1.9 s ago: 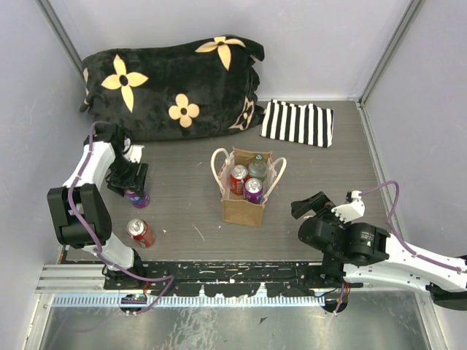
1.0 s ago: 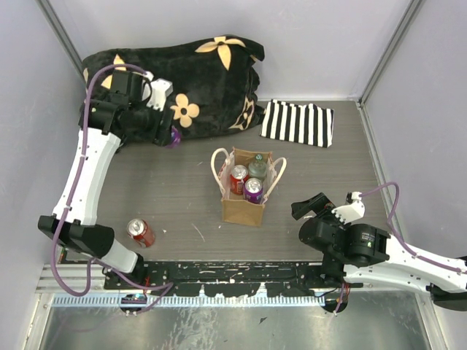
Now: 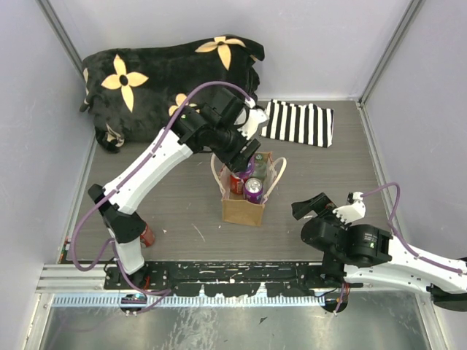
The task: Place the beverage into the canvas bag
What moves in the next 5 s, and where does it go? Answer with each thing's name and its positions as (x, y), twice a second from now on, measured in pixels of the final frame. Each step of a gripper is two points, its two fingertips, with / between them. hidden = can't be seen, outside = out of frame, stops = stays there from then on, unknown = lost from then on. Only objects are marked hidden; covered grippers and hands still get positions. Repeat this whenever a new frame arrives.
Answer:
purple soda can: (243, 167) (234, 188) (234, 191) (235, 194) stops
robot's left gripper: (231, 154)/(244, 169) (223, 178)/(234, 192) (223, 180)/(234, 194) (224, 187)/(236, 200) (225, 191)/(236, 203) (225, 191)/(237, 204) (223, 186)/(238, 203) (223, 156)/(240, 177) (135, 177)/(157, 195) (126, 213)/(146, 232) (125, 212)/(148, 224)

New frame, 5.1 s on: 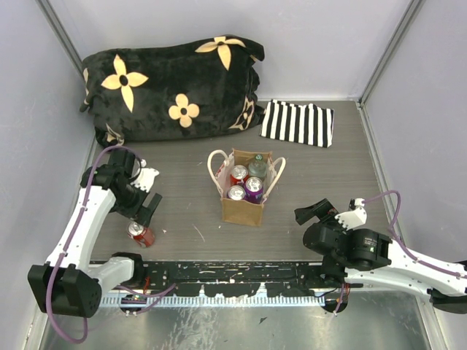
red soda can: (141, 233) (141, 233) (141, 233) (141, 224) (145, 189) (192, 159) (234, 139) (248, 170) (252, 194) stops
robot's left gripper: (125, 213)/(147, 225) (127, 221)/(145, 232) (128, 222)/(147, 234) (131, 225)/(144, 233) (132, 179)/(147, 186) (176, 109)/(191, 117) (222, 129)/(236, 140) (235, 161)/(245, 175) (243, 179)/(250, 195) (243, 185)/(250, 201) (245, 187)/(252, 202)

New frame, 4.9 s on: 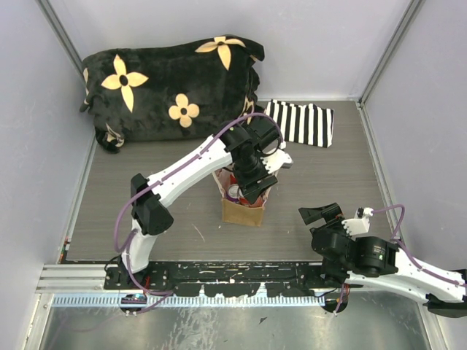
red soda can: (250, 196) (250, 197) (250, 199) (249, 200) (248, 203) stops
robot's left gripper: (245, 186)/(251, 202) (244, 191)/(253, 205) (244, 192)/(254, 206) (245, 195)/(255, 208) (244, 192)/(258, 212) (248, 194)/(260, 214) (251, 198)/(259, 212) (248, 191)/(260, 213) (249, 187)/(260, 209) (250, 191)/(255, 201) (252, 187)/(257, 197)

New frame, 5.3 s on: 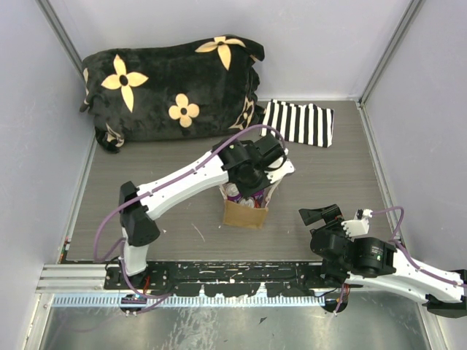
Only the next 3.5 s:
robot's left gripper: (248, 194)/(249, 196) (246, 200)/(246, 200) (248, 205)/(248, 205) (252, 207)/(252, 207) (254, 203)/(257, 208) (242, 163)/(256, 186) (200, 132)/(223, 146) (188, 141)/(211, 152)
robot's right gripper: (301, 211)/(312, 230) (301, 211)/(312, 230) (301, 211)/(312, 230) (301, 211)/(312, 230) (301, 211)/(312, 230) (305, 197)/(323, 215) (266, 157)/(296, 166) (282, 137)/(309, 148)

